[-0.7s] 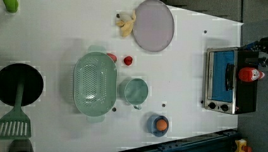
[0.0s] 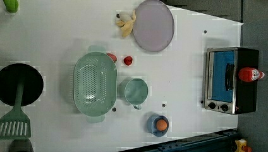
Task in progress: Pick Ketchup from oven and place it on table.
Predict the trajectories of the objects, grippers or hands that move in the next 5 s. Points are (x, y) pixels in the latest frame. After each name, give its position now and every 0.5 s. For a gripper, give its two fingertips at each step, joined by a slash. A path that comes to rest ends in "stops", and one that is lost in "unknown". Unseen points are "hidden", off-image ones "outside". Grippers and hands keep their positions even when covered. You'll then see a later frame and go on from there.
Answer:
red ketchup bottle: (250, 74) (250, 74) (250, 74) (250, 75) (250, 76) (251, 75) (255, 74) (265, 72) (249, 69) (233, 67) (196, 79)
black robot gripper: outside outside outside outside outside (254, 68)/(253, 84) (257, 68)/(255, 82) outside outside (234, 58)/(238, 73) (196, 71)/(201, 83)

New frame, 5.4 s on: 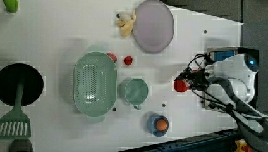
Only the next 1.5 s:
red ketchup bottle: (183, 84) (180, 85) (177, 85) (175, 85)
black robot gripper: (182, 77)/(187, 89) (201, 65)/(207, 80) (220, 52)/(227, 71) (231, 45)/(238, 65)

